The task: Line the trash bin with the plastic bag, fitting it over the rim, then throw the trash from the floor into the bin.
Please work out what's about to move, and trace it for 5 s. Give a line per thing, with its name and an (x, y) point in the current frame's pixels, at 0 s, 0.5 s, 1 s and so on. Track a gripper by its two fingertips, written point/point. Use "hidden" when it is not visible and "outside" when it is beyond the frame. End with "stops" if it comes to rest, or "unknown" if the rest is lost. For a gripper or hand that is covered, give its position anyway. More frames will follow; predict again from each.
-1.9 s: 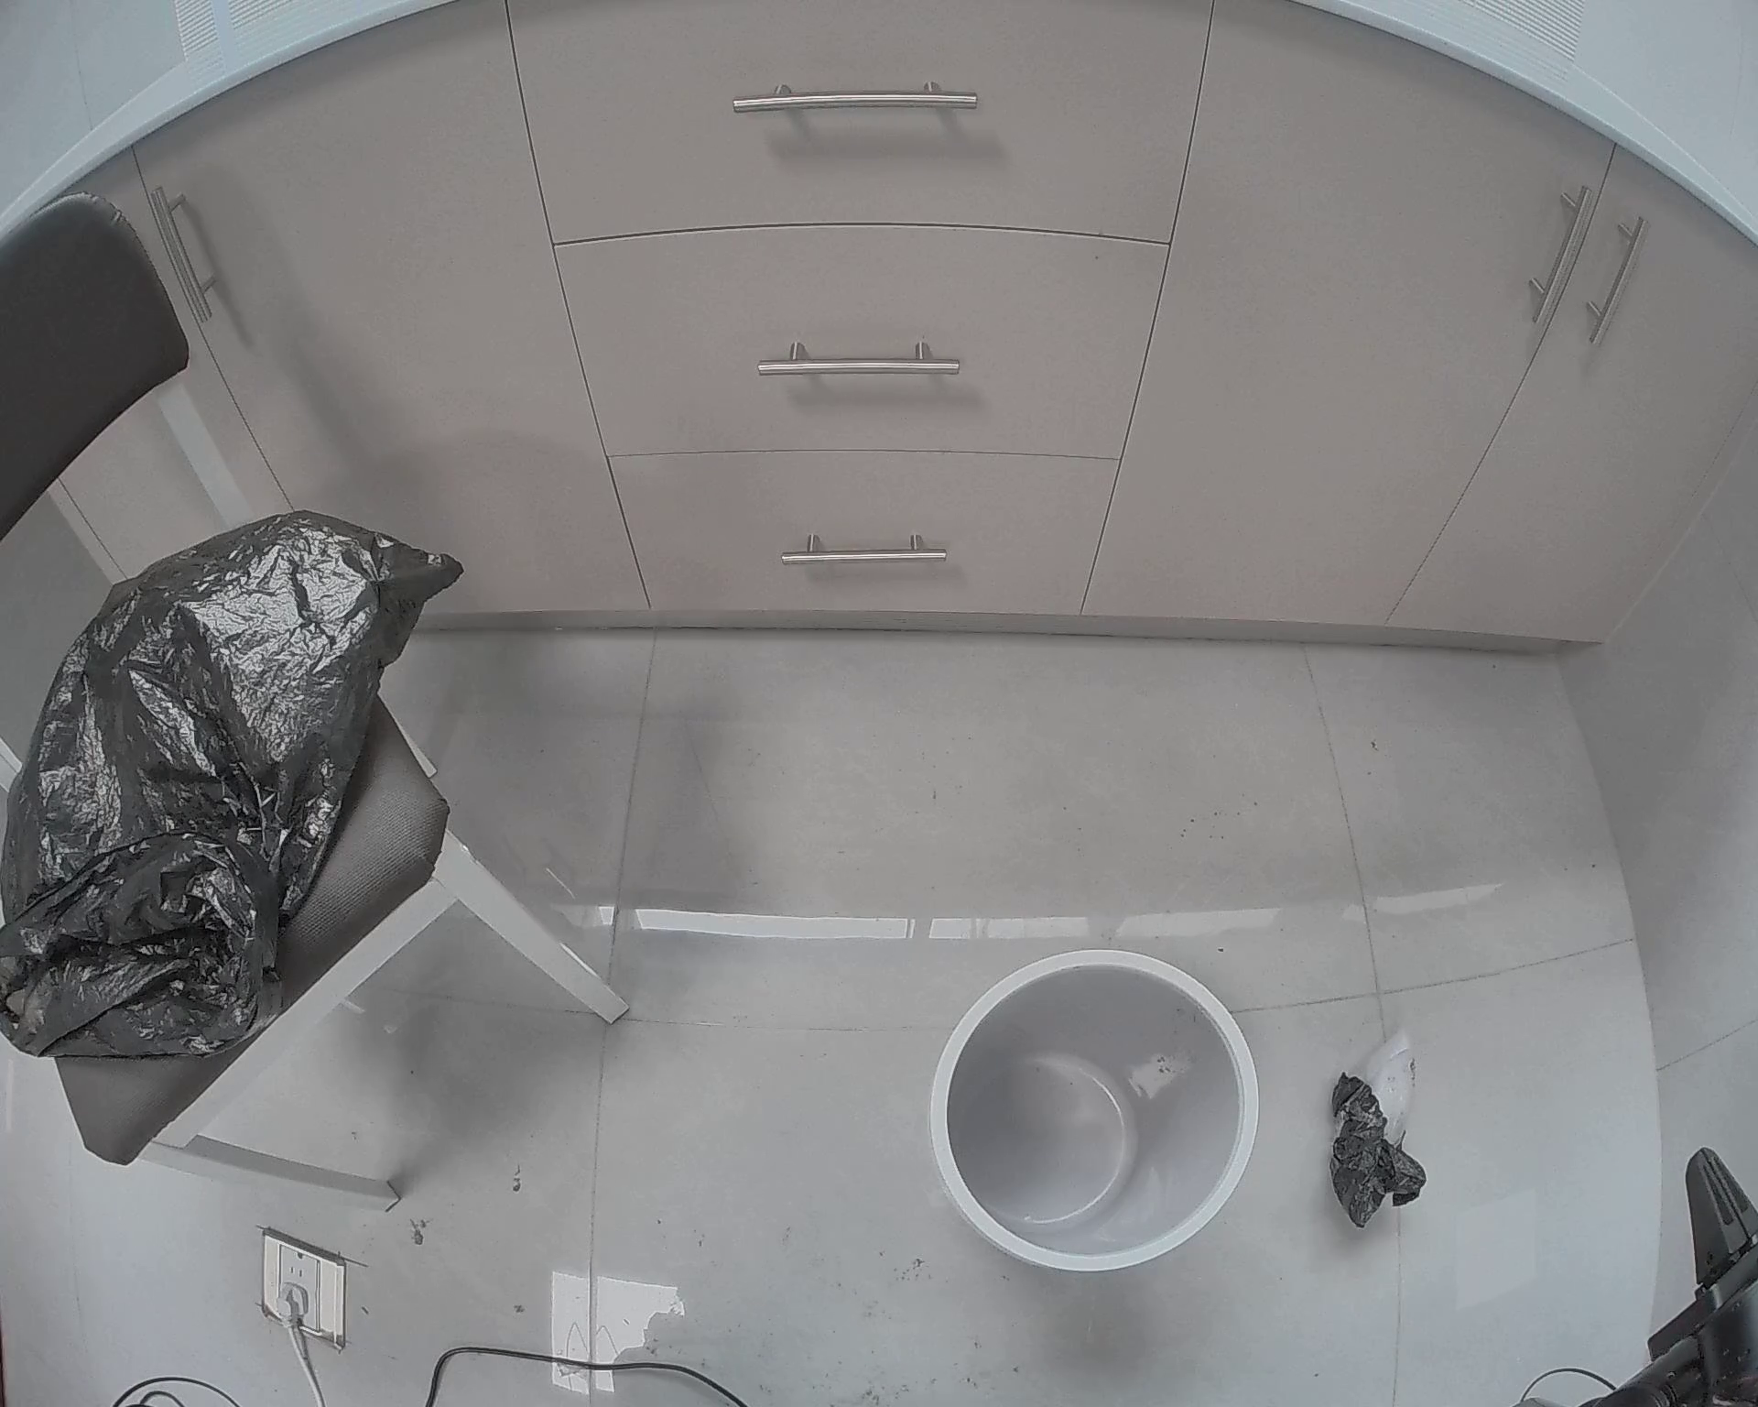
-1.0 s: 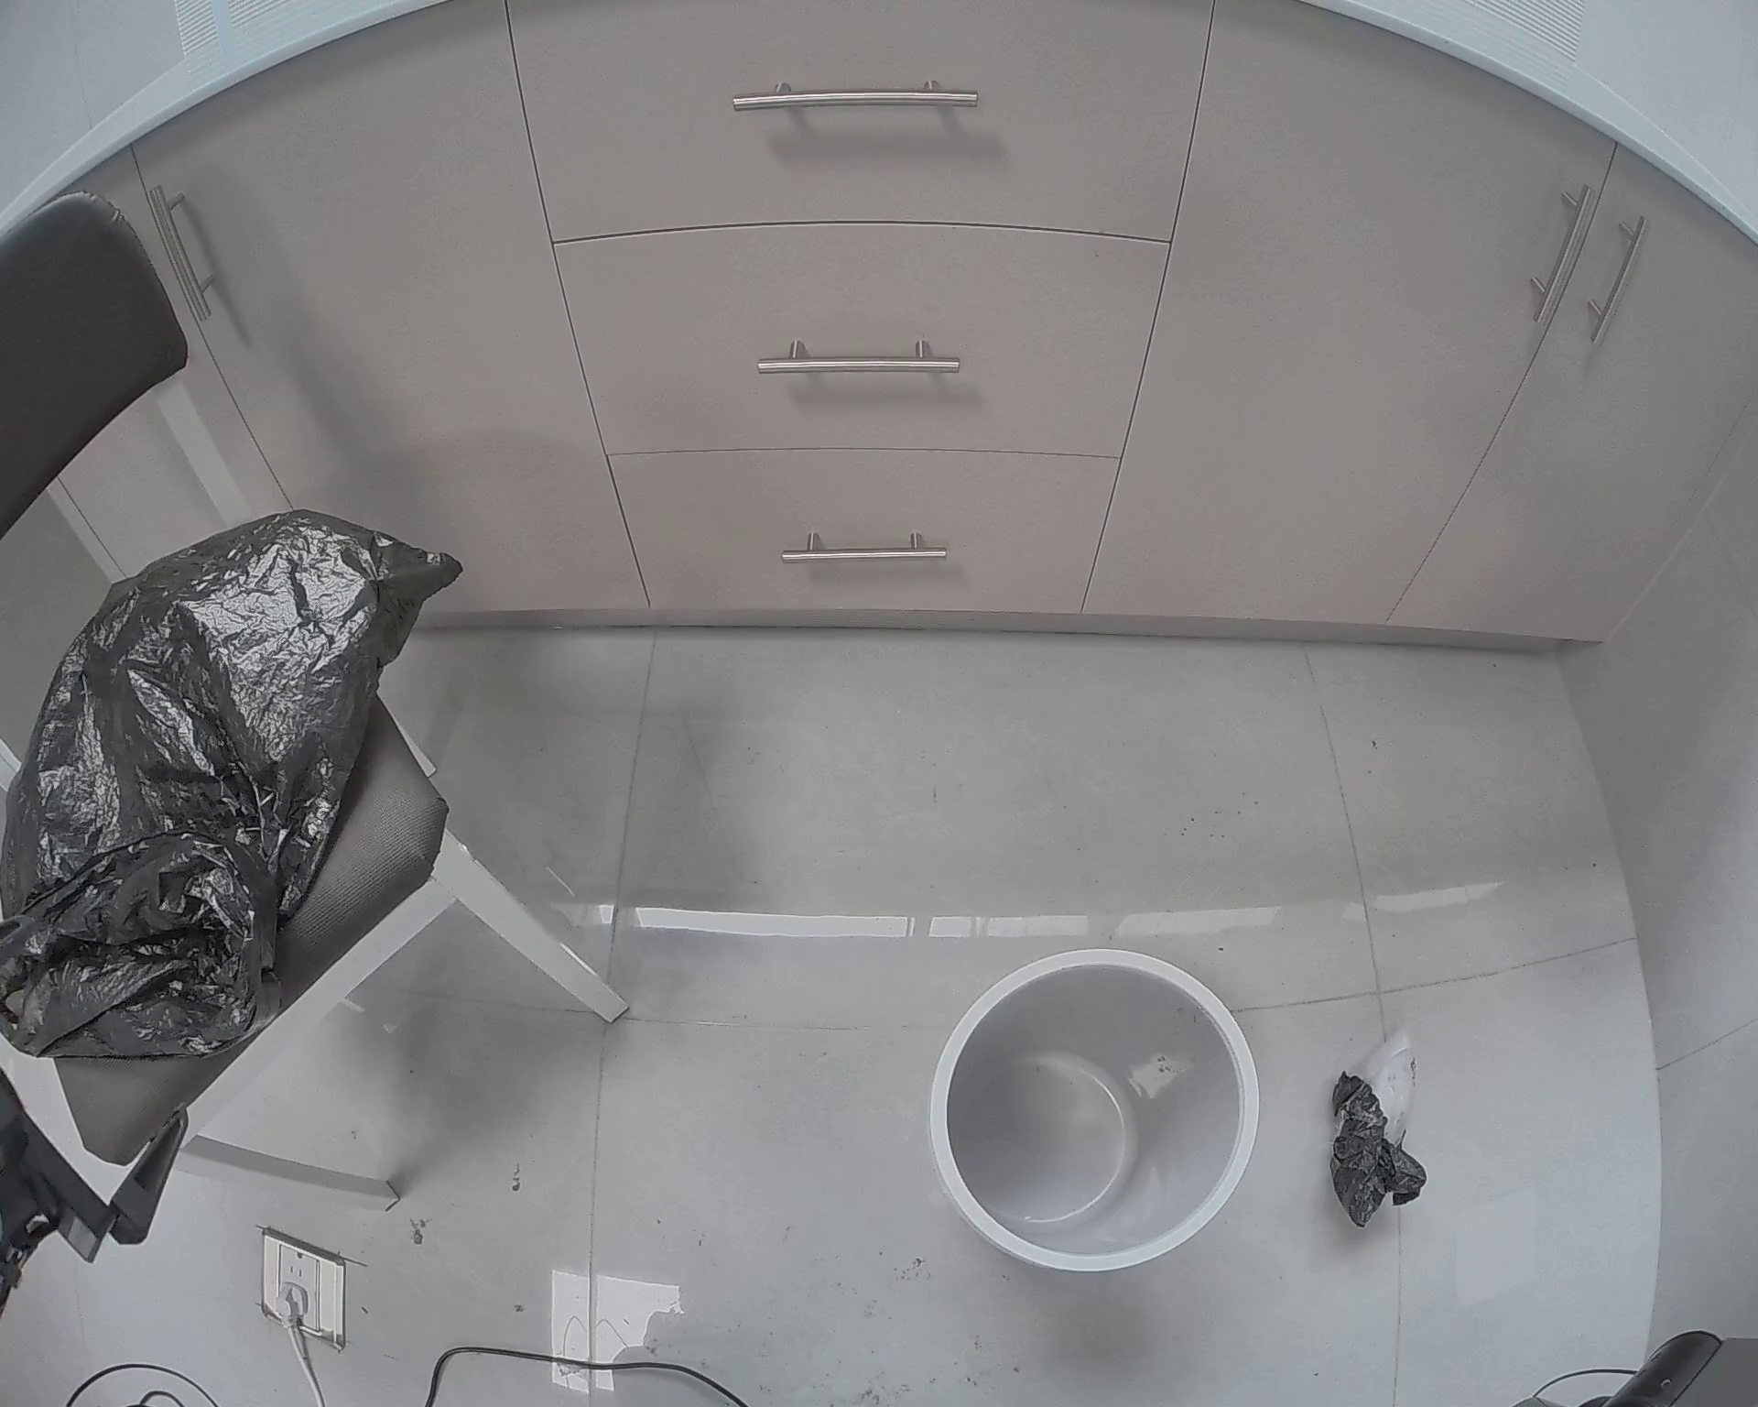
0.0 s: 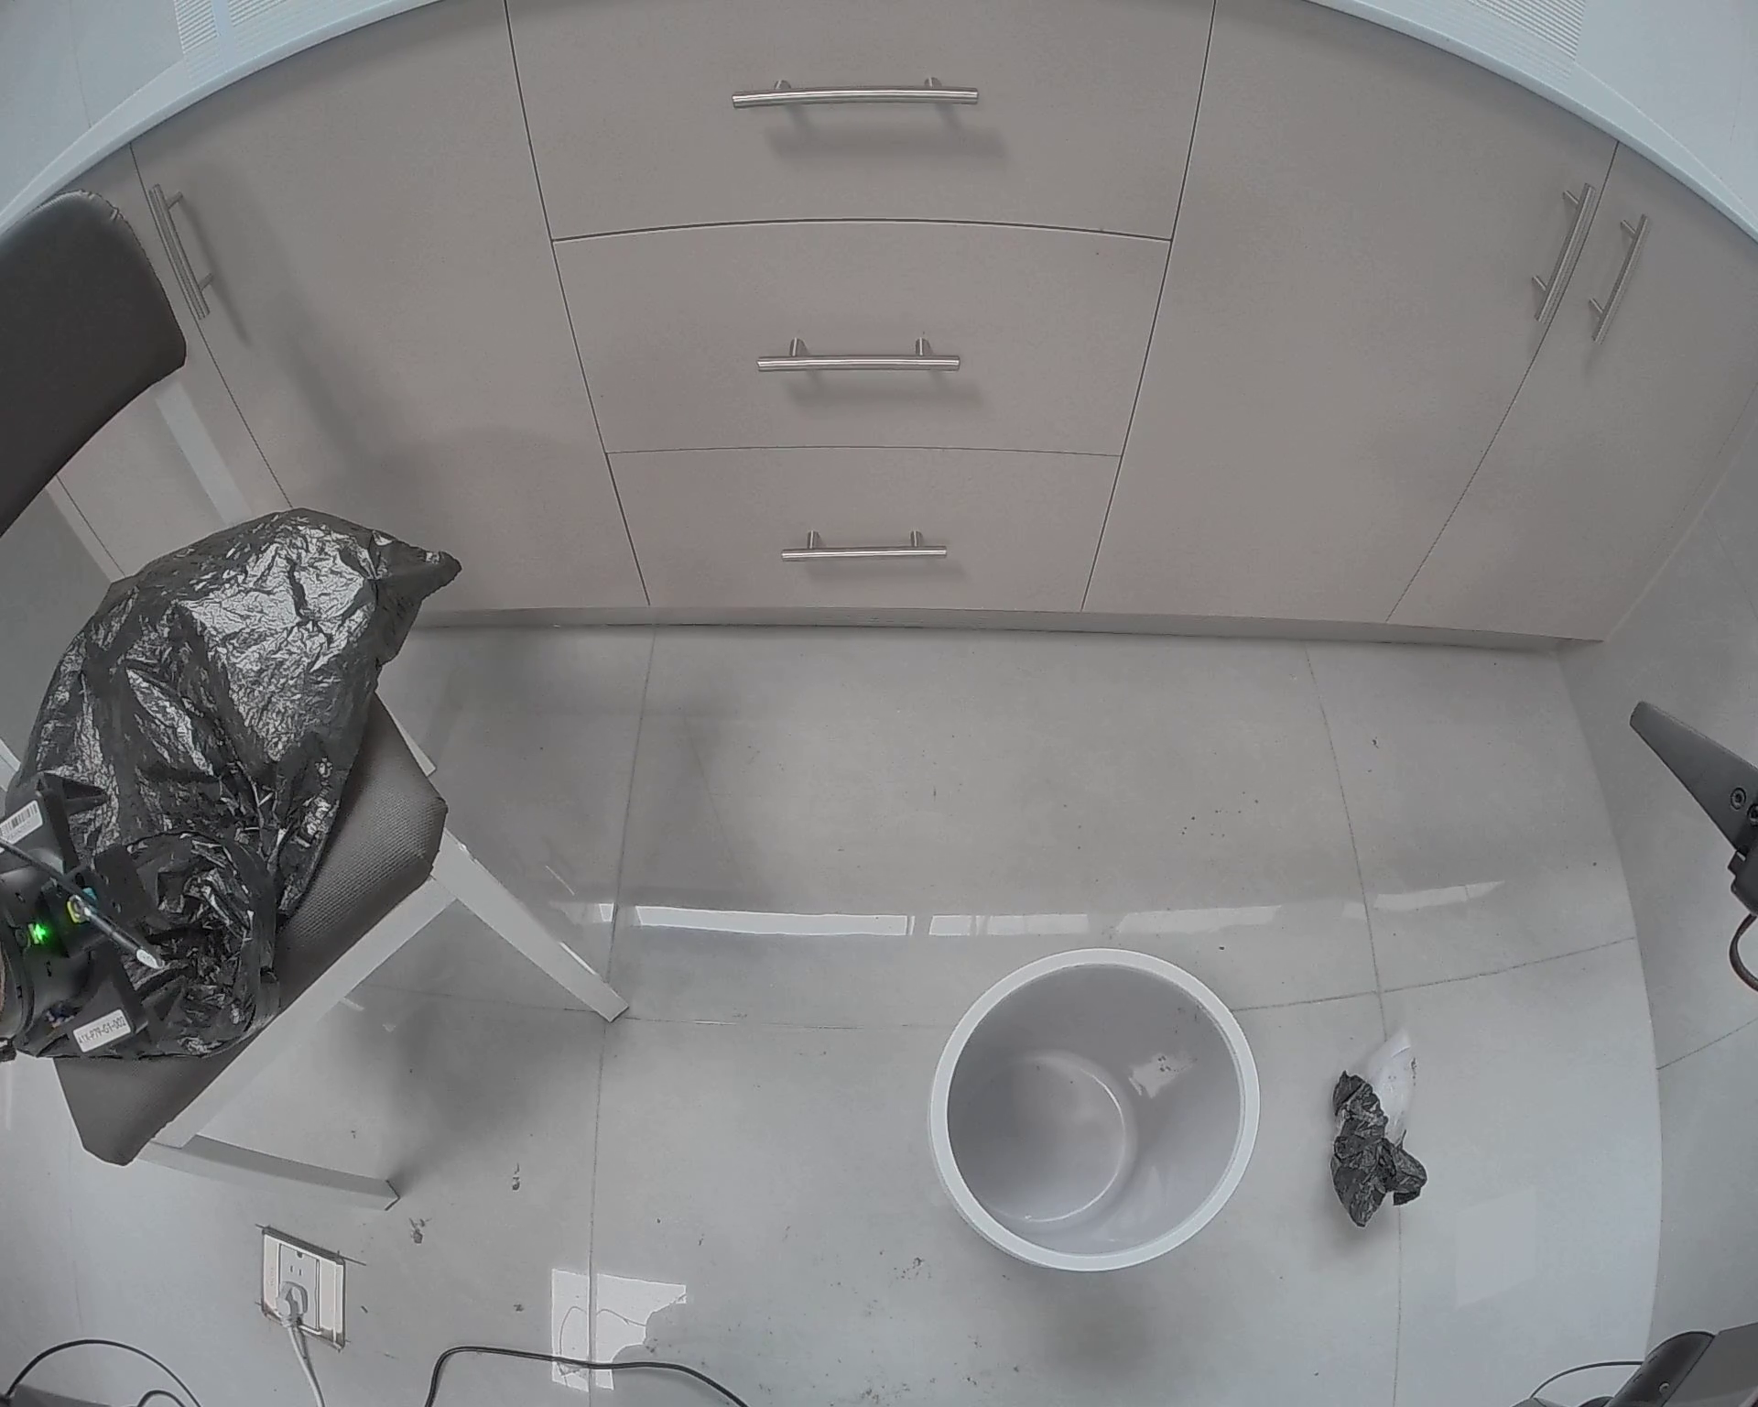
black plastic bag: (201, 769) (202, 763) (203, 755) (242, 738) (297, 723) (810, 742) (1085, 769) (1058, 852) (1082, 813) (1070, 792) (1051, 806)
robot's left gripper: (106, 808)/(177, 981) (148, 798)/(216, 957) (203, 849)/(215, 876) (262, 737)/(269, 740) (354, 619)/(361, 614) (821, 750)/(829, 740) (983, 781)/(992, 771) (982, 774)/(989, 764) (975, 770)/(983, 760) (969, 773)/(976, 762) (957, 780)/(964, 770)
robot's right gripper: (1645, 704)/(1647, 706) (1643, 703)/(1645, 706) (1648, 693)/(1649, 695) (1650, 697)/(1651, 699) (1572, 772)/(1574, 773) (1349, 983)/(1353, 980) (1228, 1184)/(1246, 1163) (1093, 1239)/(1235, 1109) (904, 1172)/(1069, 1069) (979, 1081)/(1073, 1033) (1089, 1004)/(1098, 1000)

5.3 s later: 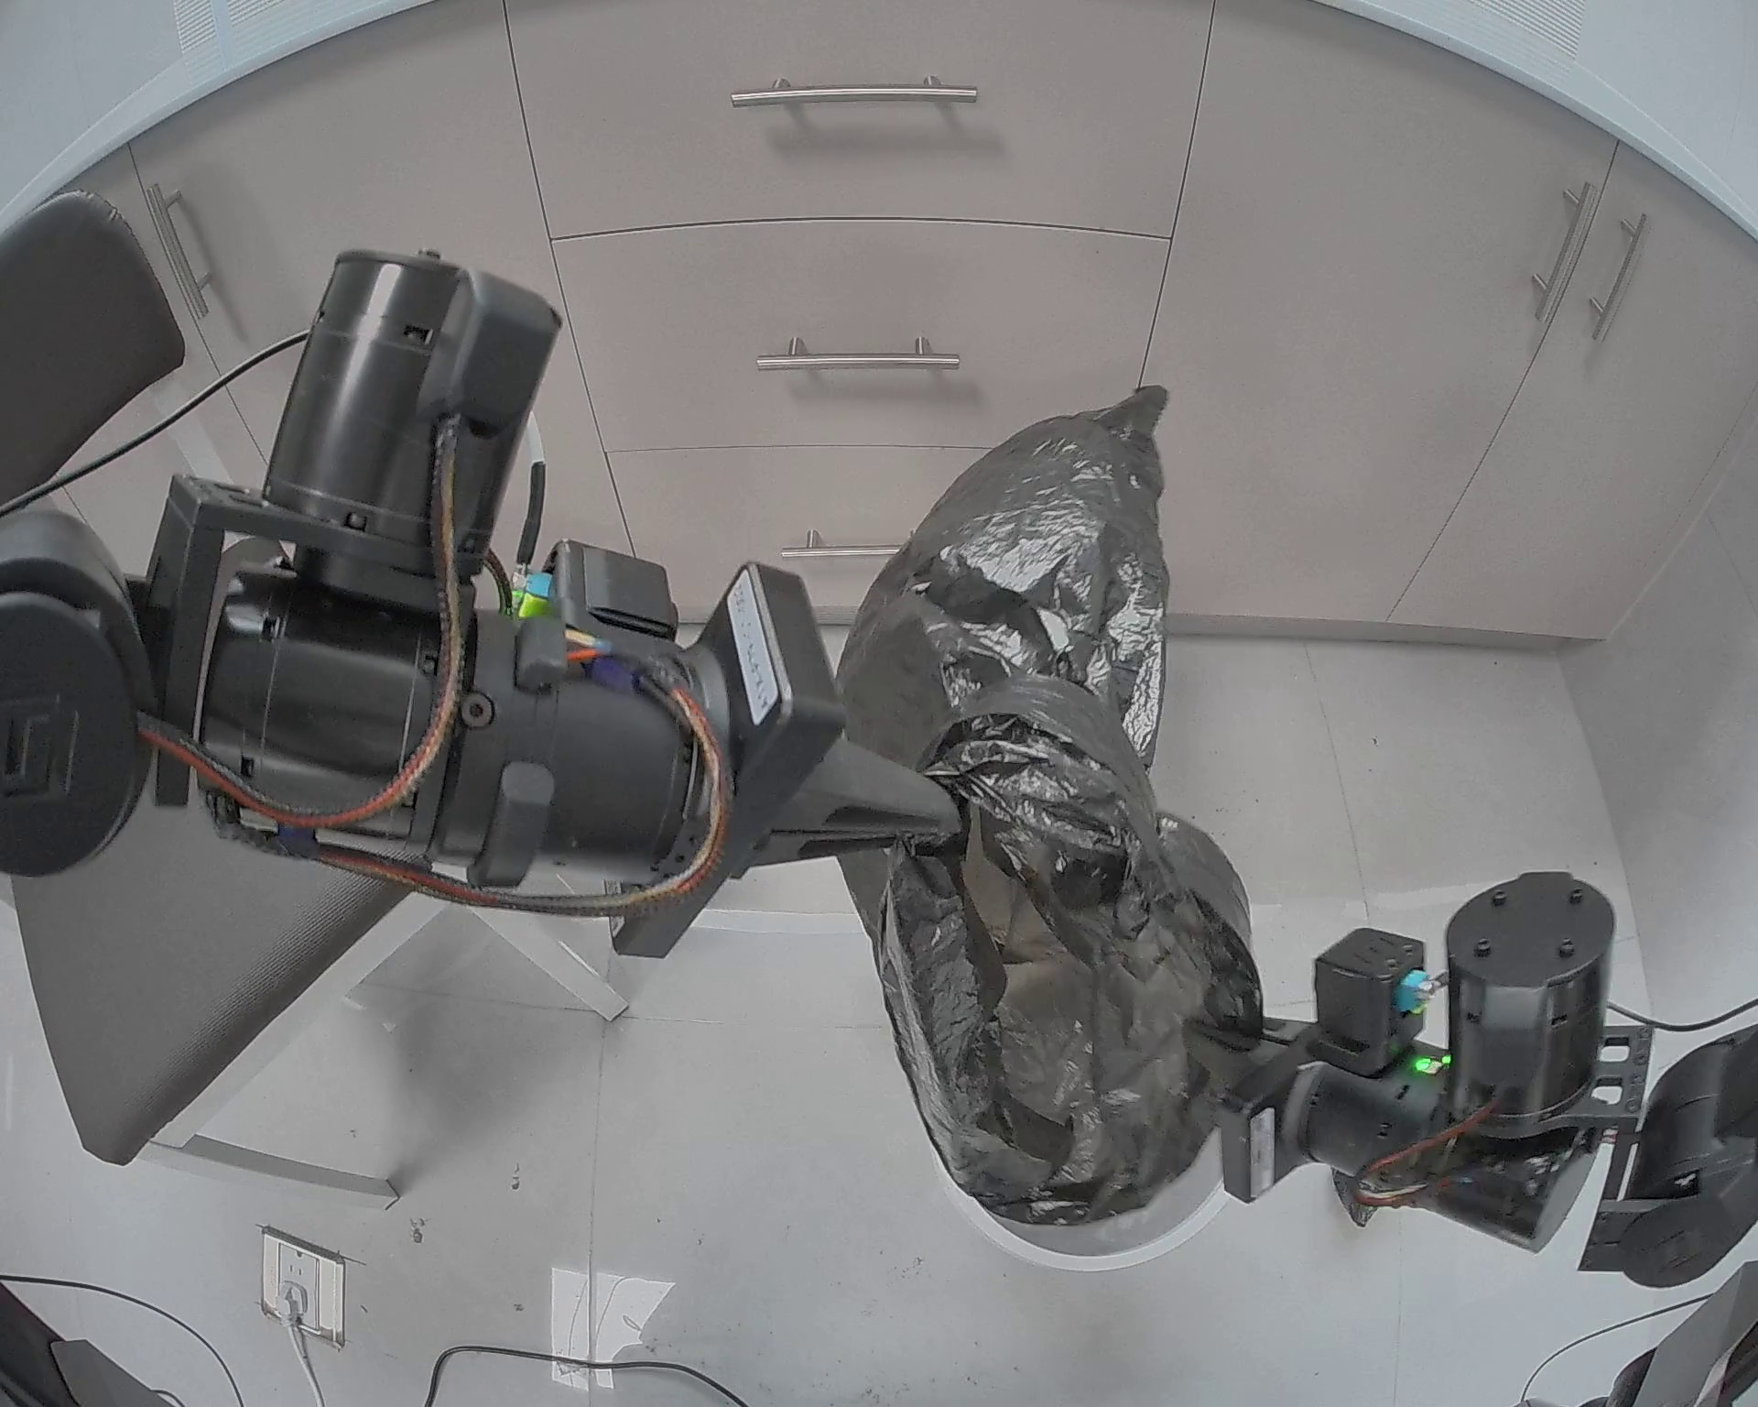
black plastic bag: (1036, 830) (1016, 928) (966, 875) (983, 860) (974, 857) (961, 827) (964, 813) (1058, 891) (1033, 952) (959, 989) (977, 940)
robot's left gripper: (943, 832)/(951, 825) (959, 958)/(967, 953) (1013, 985)/(1022, 980) (1017, 912)/(1026, 905) (1016, 909)/(1025, 902) (1009, 922)/(1018, 915) (1011, 968)/(1021, 963) (1041, 1075)/(1051, 1075) (1124, 1138)/(1133, 1140) (1167, 1112)/(1177, 1113) (1154, 1078)/(1164, 1078)
robot's right gripper: (1194, 1023)/(1203, 1018) (1412, 1028)/(1417, 1023) (1457, 1103)/(1461, 1096) (1165, 1197)/(1289, 1070) (1008, 1103)/(1160, 1018) (1007, 1023)/(1073, 992) (1118, 1008)/(1127, 1004) (1358, 989)/(1365, 983) (1555, 865)/(1561, 861) (1473, 1043)/(1498, 1013) (1203, 1238)/(1333, 1089)

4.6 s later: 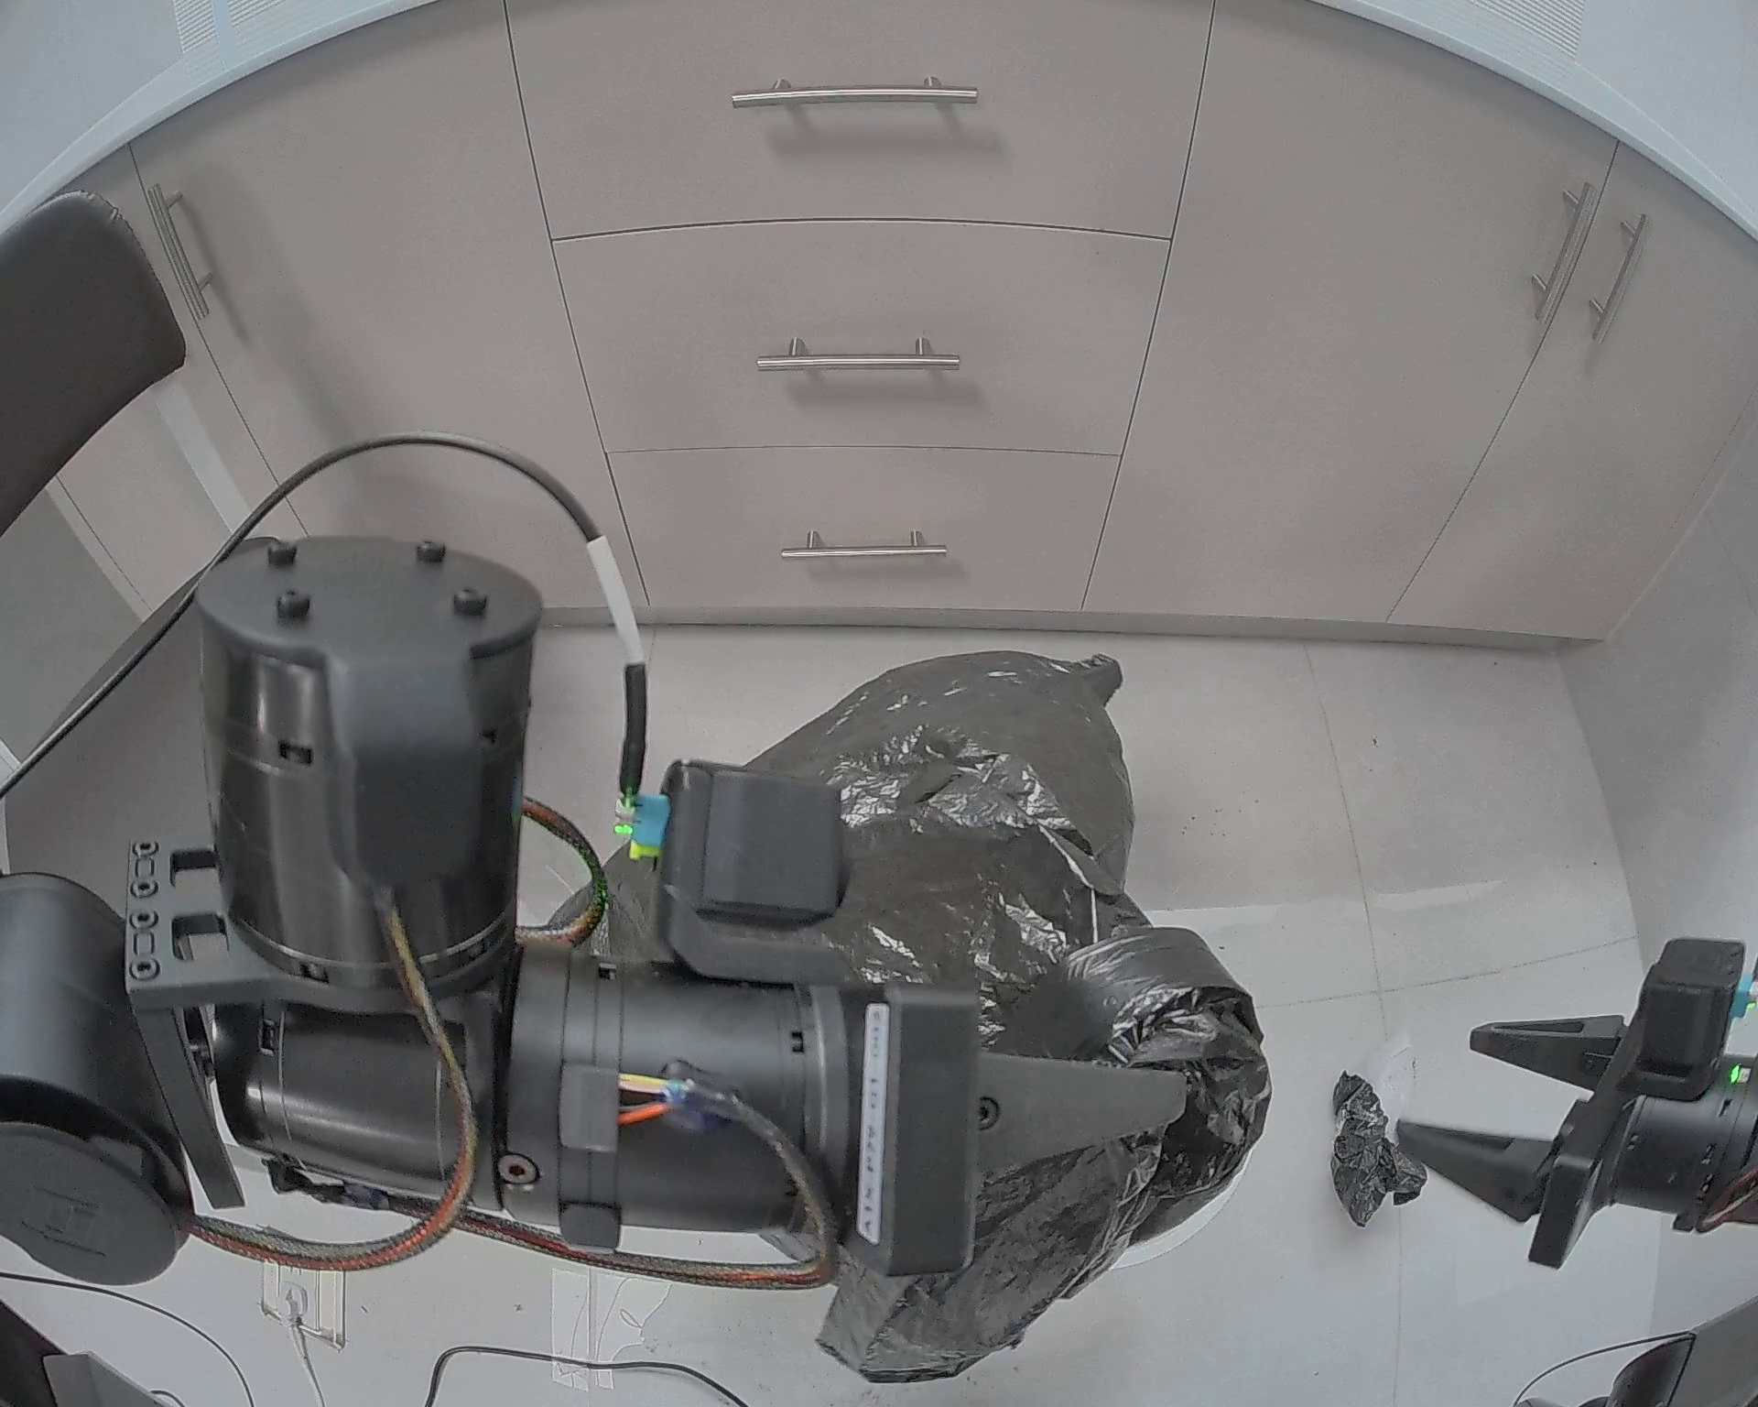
black plastic bag: (953, 998) (983, 926) (994, 929) (968, 909) (944, 894) (947, 873) (1031, 862) (1142, 908) (1213, 968) (1235, 1042) (1195, 1071)
robot's left gripper: (1167, 1101)/(1177, 1101) (1152, 1077)/(1162, 1077) (1149, 1070)/(1159, 1070) (1149, 1074)/(1159, 1074) (1144, 1083)/(1153, 1083) (1130, 1101)/(1140, 1102) (1109, 1116)/(1118, 1118) (1026, 1103)/(1033, 1103) (1025, 1134)/(1032, 1134) (1059, 1241)/(1067, 1244) (1020, 1259)/(1027, 1261)
robot's right gripper: (1411, 1113)/(1480, 1030) (1175, 1245)/(1307, 1102) (1121, 1161)/(1259, 1049) (1037, 1114)/(1180, 1015) (1097, 1098)/(1116, 1084) (1121, 1052)/(1128, 1048) (1271, 970)/(1272, 970) (1396, 1011)/(1393, 1011) (1433, 1099)/(1429, 1098) (1488, 1198)/(1482, 1197) (1445, 1196)/(1441, 1193)

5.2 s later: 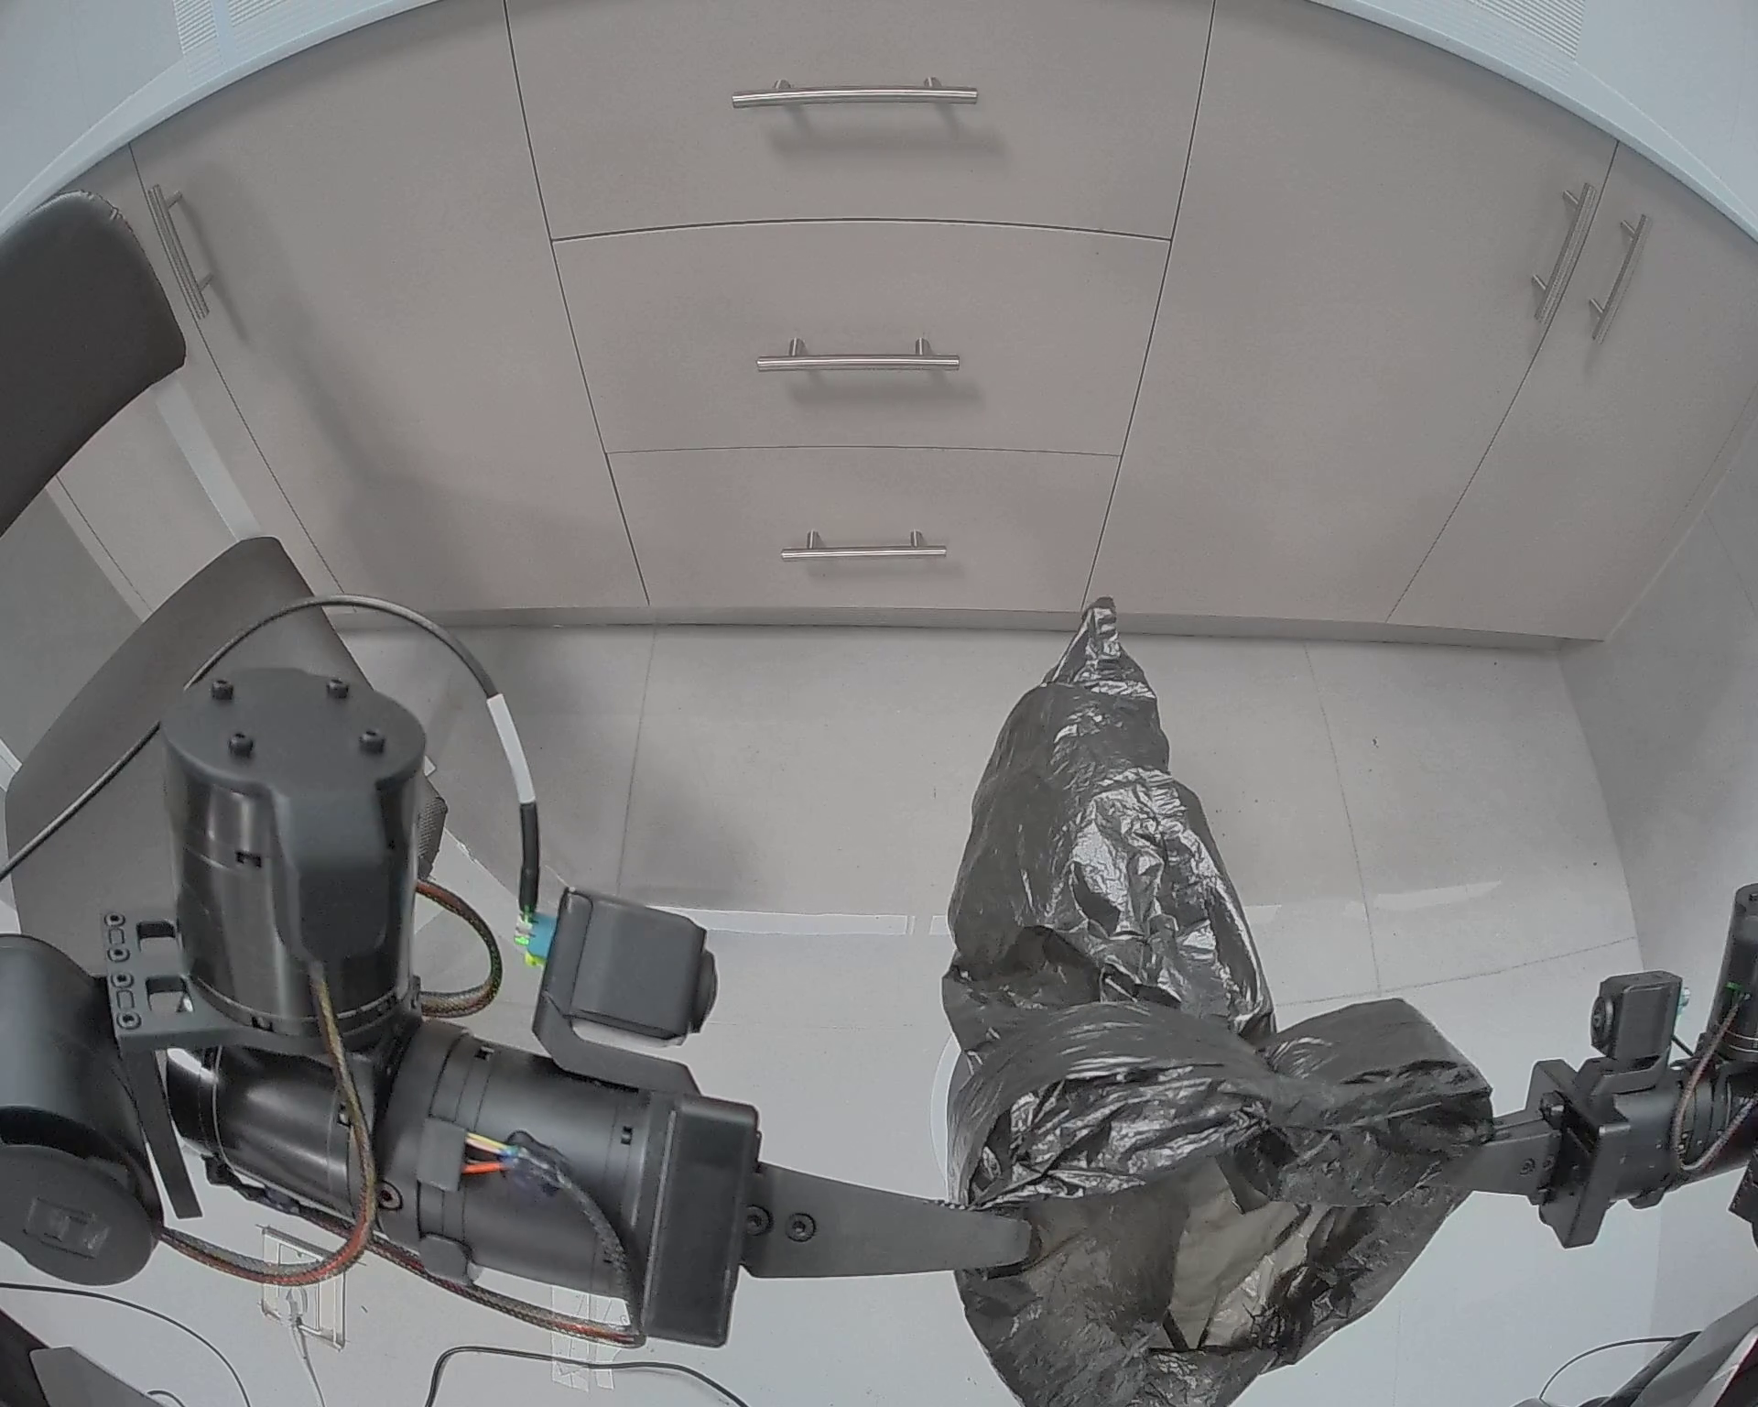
black plastic bag: (1170, 1061) (1137, 1050) (1116, 1063) (1083, 1061) (1050, 1069) (1054, 1080) stops
robot's left gripper: (1012, 1244)/(1019, 1246) (1011, 1235)/(1017, 1236) (992, 1260)/(998, 1261) (958, 1248)/(964, 1249) (909, 1251)/(915, 1253) (917, 1262)/(923, 1264) stops
robot's right gripper: (1392, 1157)/(1391, 1154) (1338, 1179)/(1339, 1176) (1332, 1182)/(1334, 1178) (1291, 1118)/(1295, 1115) (1220, 1179)/(1224, 1176) (1248, 1168)/(1253, 1166) (1205, 1175)/(1295, 1130) (1193, 1129)/(1289, 1077) (1087, 813)/(1210, 795) (907, 784)/(1055, 772) (903, 830)/(1049, 817)

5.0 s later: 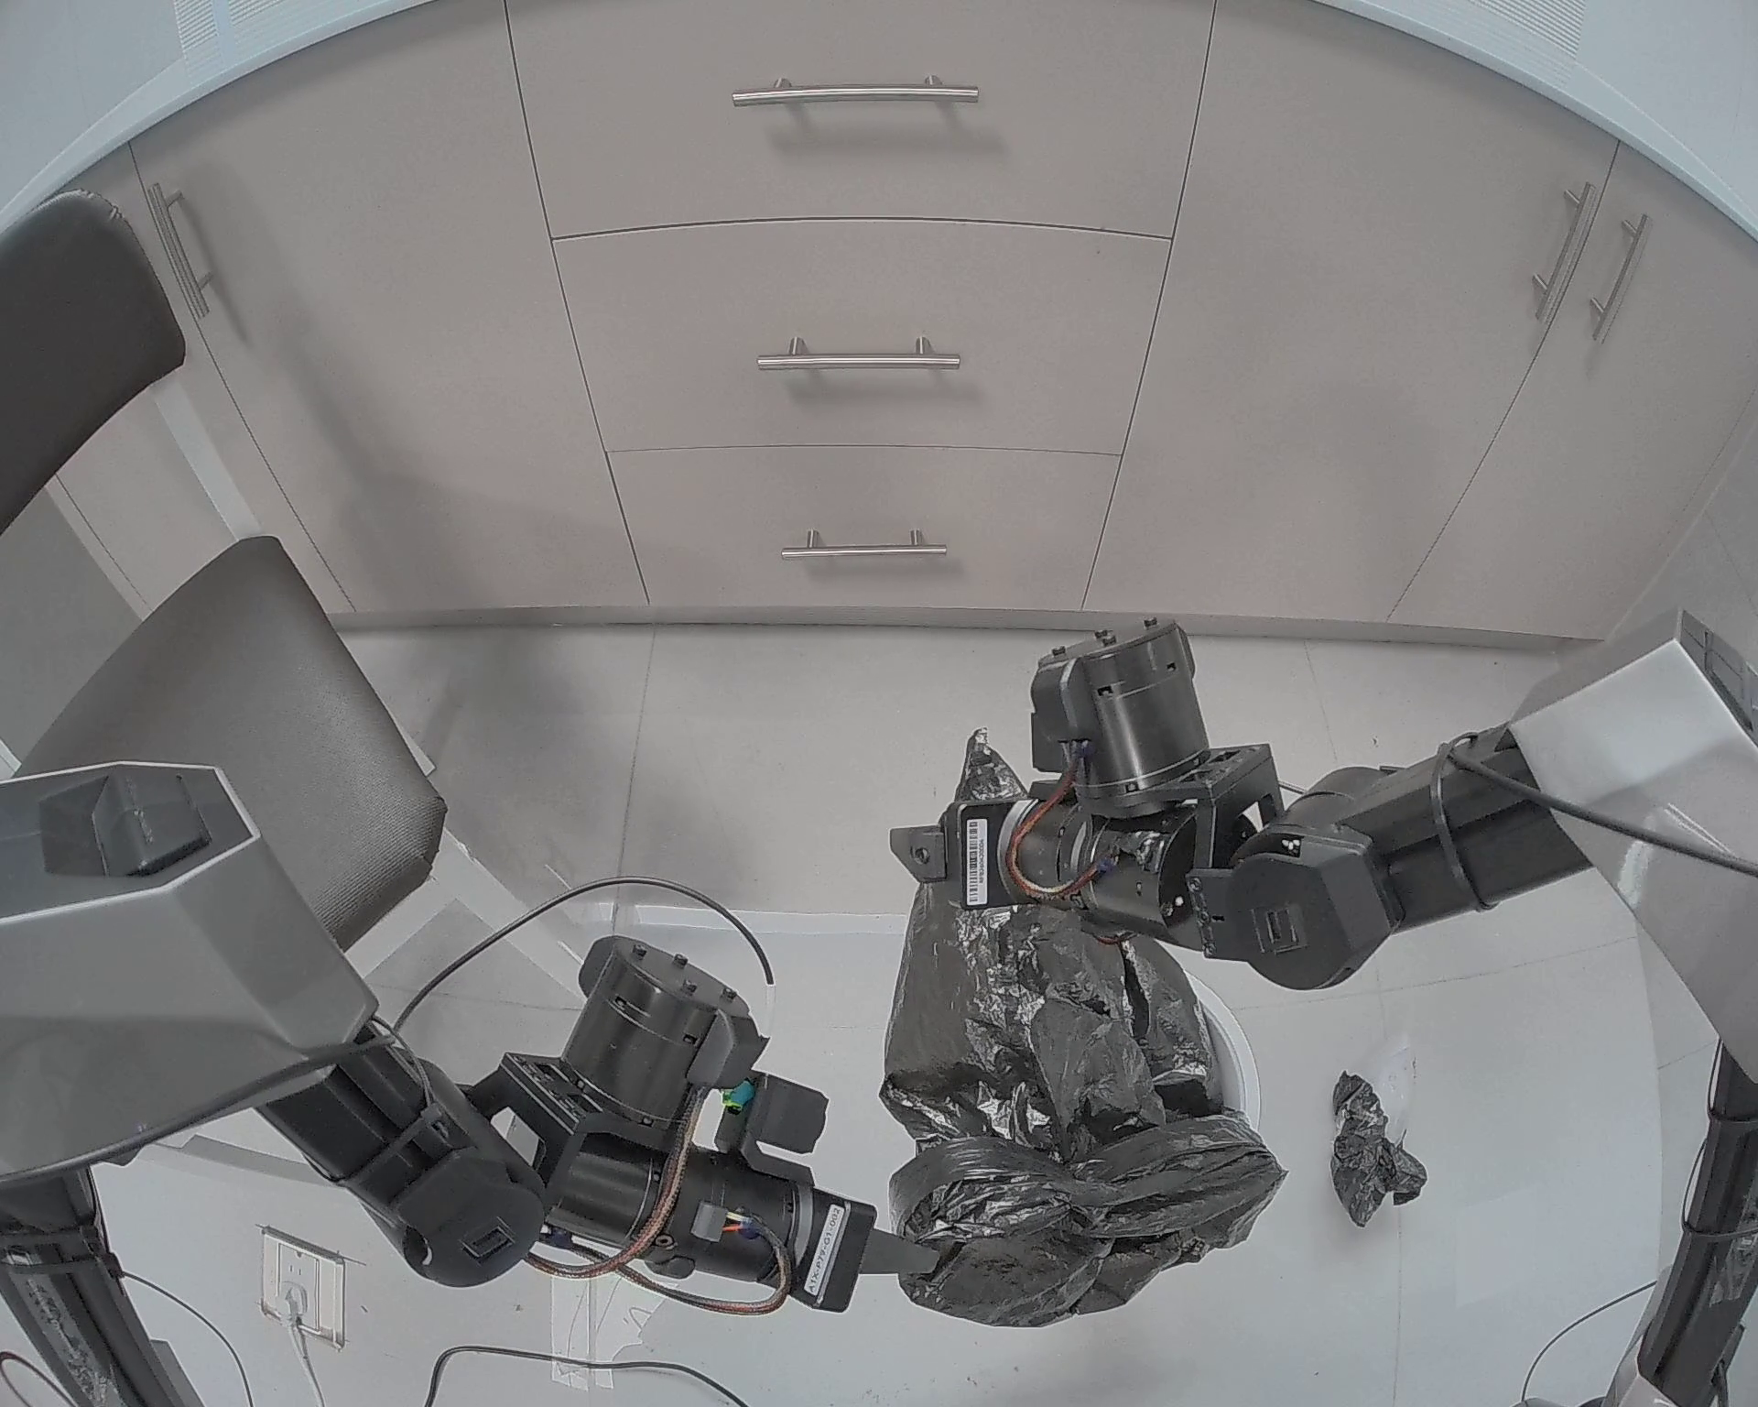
black plastic bag: (1047, 1083) (1055, 1086) (1066, 1107) (1085, 1124) (1088, 1135) stops
robot's left gripper: (927, 1262)/(933, 1263) (928, 1261)/(933, 1263) (928, 1262)/(933, 1264) (928, 1264)/(934, 1266) (933, 1269)/(938, 1271) (937, 1265)/(943, 1267) (938, 1268)/(943, 1271) (932, 1220)/(938, 1222) (958, 1184)/(964, 1187) (951, 1184)/(955, 1190) (907, 1106)/(992, 1216)
robot's right gripper: (903, 830)/(1049, 817) (971, 873)/(1046, 869) (1038, 972)/(1044, 972) (1085, 1022)/(1090, 1022) (1095, 1049)/(1101, 1049) (1098, 1050)/(1103, 1050) (1099, 1054)/(1104, 1054) (1041, 1045)/(1151, 1044) stops

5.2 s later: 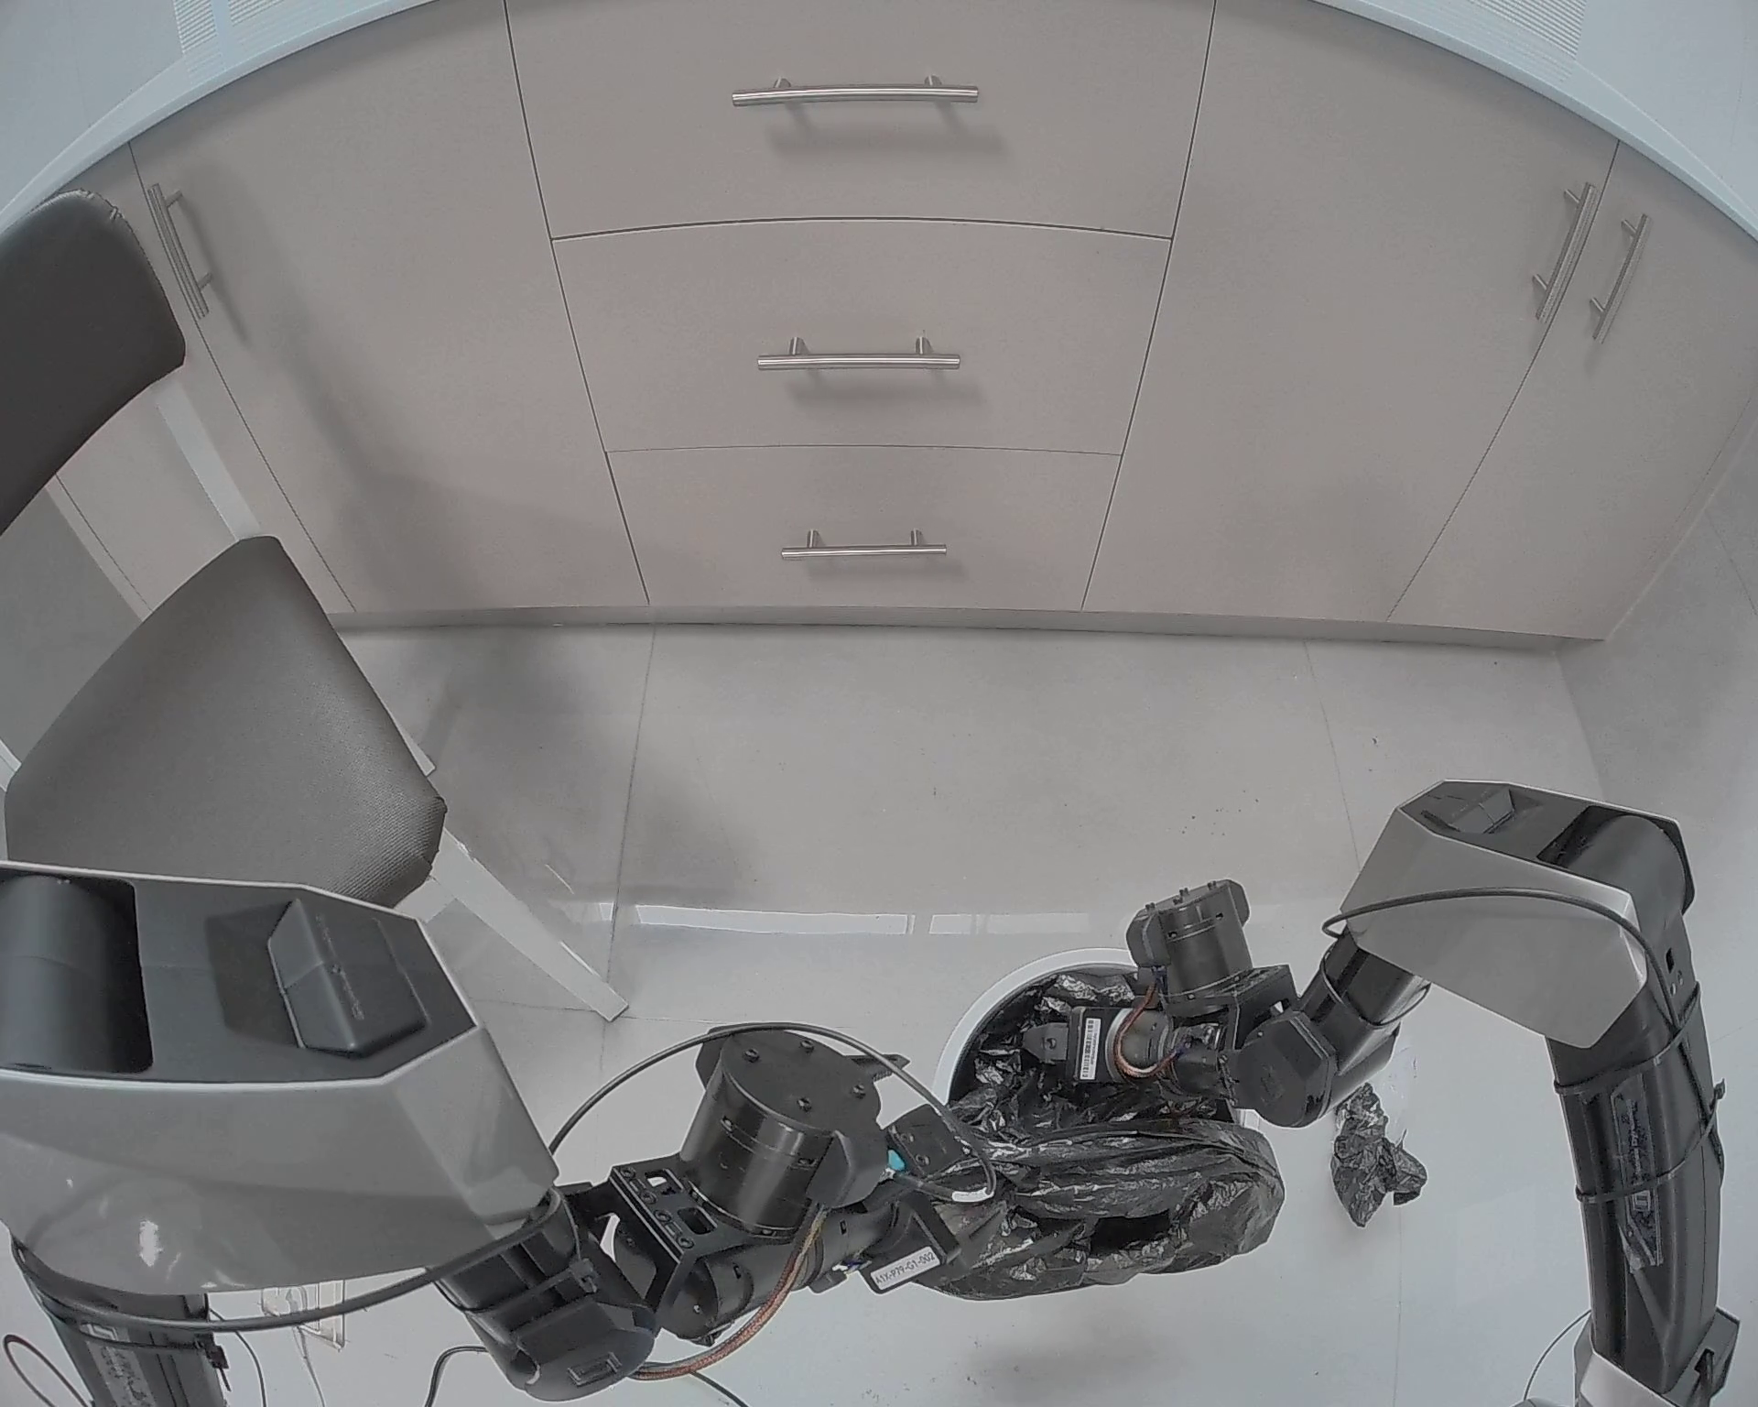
black plastic bag: (1090, 1143) (1090, 1143) (1090, 1143) (1090, 1143) (1084, 1143) (1066, 1148) stops
robot's left gripper: (901, 1073)/(994, 1210) (920, 1082)/(998, 1218) (927, 1082)/(1012, 1218) (930, 1071)/(1019, 1209) (934, 1077)/(1021, 1216) (934, 1074)/(1024, 1211) (904, 1061)/(985, 1198) (910, 1089)/(981, 1225) (907, 1116)/(974, 1249) (909, 1143)/(969, 1268) (942, 1198)/(945, 1204)
robot's right gripper: (1032, 1032)/(1141, 1034) (1033, 1033)/(1141, 1035) (1019, 1043)/(1133, 1039) (1053, 1038)/(1174, 1030) (1122, 993)/(1243, 993) (1121, 988)/(1243, 989) (1115, 967)/(1235, 975) (1111, 975)/(1230, 983) (1105, 979)/(1224, 987) stops

